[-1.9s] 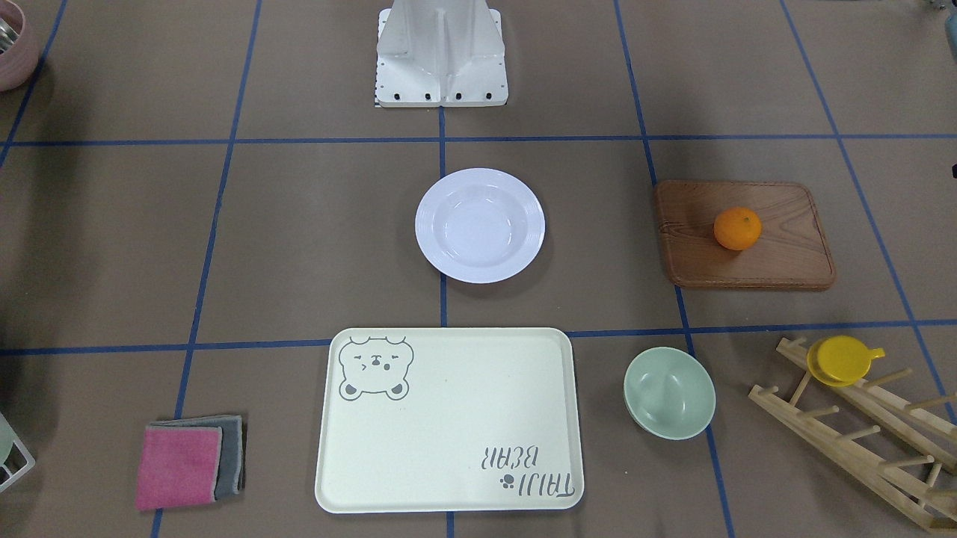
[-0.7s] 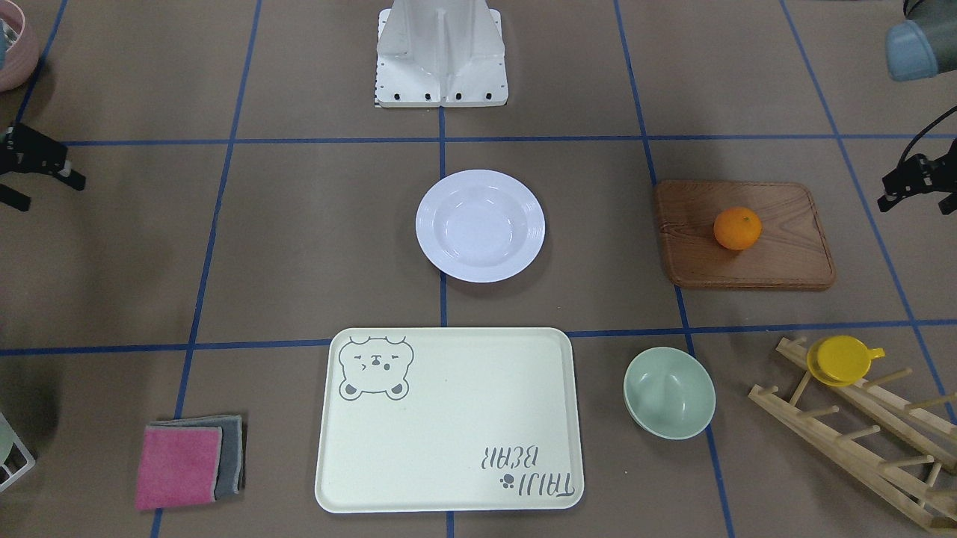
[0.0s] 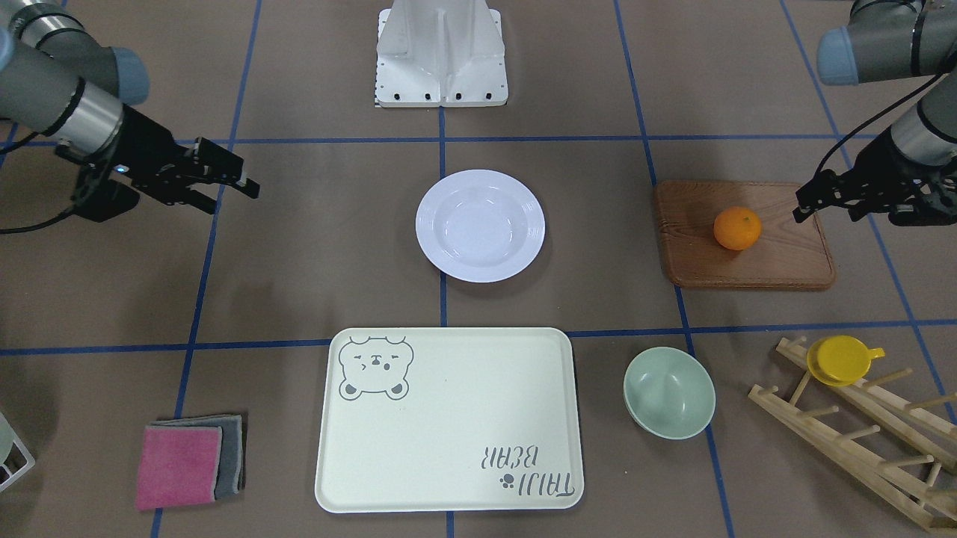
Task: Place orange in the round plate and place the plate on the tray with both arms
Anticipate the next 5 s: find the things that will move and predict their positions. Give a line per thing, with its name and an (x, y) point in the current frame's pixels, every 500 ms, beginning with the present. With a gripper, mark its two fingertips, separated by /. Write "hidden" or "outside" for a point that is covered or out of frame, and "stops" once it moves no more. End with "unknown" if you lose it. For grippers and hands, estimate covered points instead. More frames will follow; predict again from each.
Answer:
orange: (737, 229) (737, 229) (737, 229) (737, 229) (736, 229) (726, 231) (709, 236) (630, 227) (534, 209) (515, 220) (496, 230)
robot's left gripper: (827, 218)/(776, 219) (770, 222)/(721, 225) (771, 224)/(723, 228) (769, 234)/(723, 237) (757, 232)/(714, 235) (749, 231)/(711, 234) (698, 240)/(660, 244) (602, 213)/(561, 220) (545, 210)/(505, 216) (532, 225)/(494, 230) (537, 226)/(489, 231)
robot's right gripper: (296, 188)/(259, 204) (335, 176)/(299, 194) (338, 175)/(302, 194) (339, 174)/(303, 192) (340, 173)/(304, 192) (345, 175)/(309, 194) (376, 188)/(339, 206) (393, 193)/(358, 211) (395, 199)/(365, 217) (405, 199)/(376, 215) (412, 201)/(384, 217)

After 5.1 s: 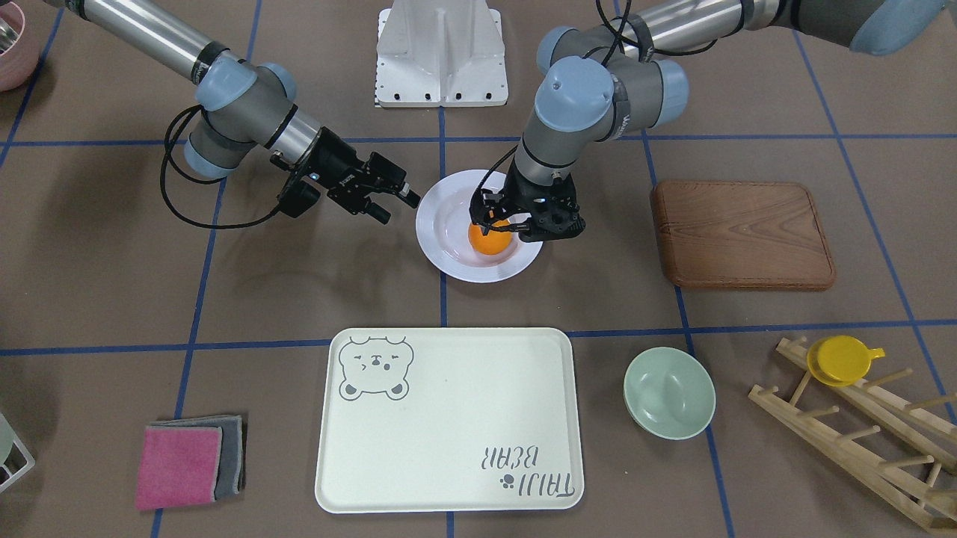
orange: (490, 233) (490, 233) (490, 233) (497, 235) (511, 241) (520, 255) (493, 324) (472, 377) (457, 413) stops
white round plate: (480, 226) (480, 226) (480, 226) (483, 226) (490, 228) (494, 239) (473, 302) (457, 352) (446, 387) stops
robot's left gripper: (538, 224)/(489, 229) (553, 223)/(503, 227) (560, 225)/(510, 229) (580, 229)/(529, 231) (629, 232)/(577, 230) (658, 236)/(605, 233) (719, 253)/(663, 246) (728, 255)/(671, 248) (728, 256)/(672, 249) (734, 256)/(678, 248) (852, 252)/(791, 239)
robot's right gripper: (415, 204)/(387, 219) (432, 208)/(404, 223) (444, 206)/(417, 221) (454, 208)/(441, 215) (452, 209)/(451, 210) (446, 222)/(444, 223) (422, 302)/(421, 302) (418, 339)/(417, 338) (421, 339)/(411, 335) (395, 282)/(353, 280) (308, 268)/(245, 279)

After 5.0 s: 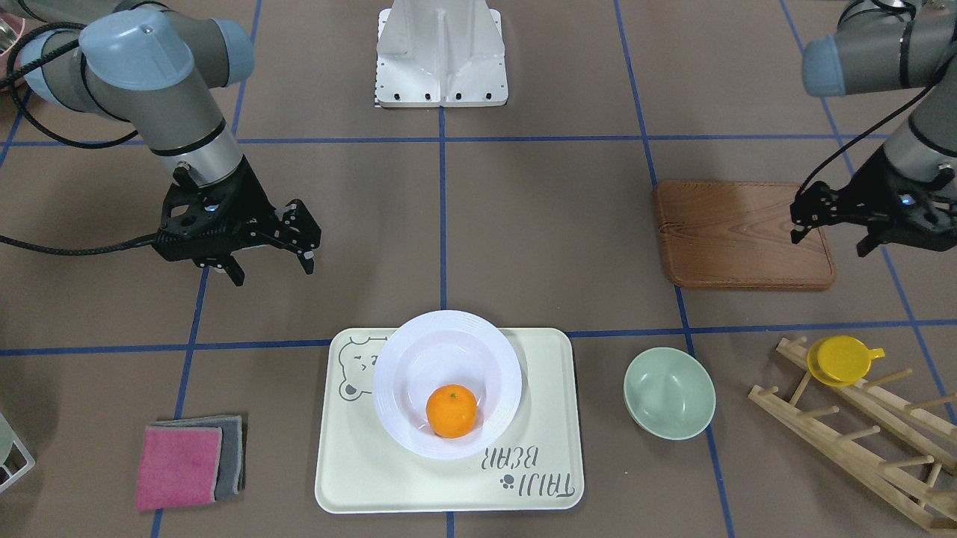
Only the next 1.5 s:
robot's left gripper: (852, 252)/(791, 239) outside/(920, 215) outside outside
robot's right gripper: (308, 268)/(245, 279) (170, 257)/(99, 269) outside outside

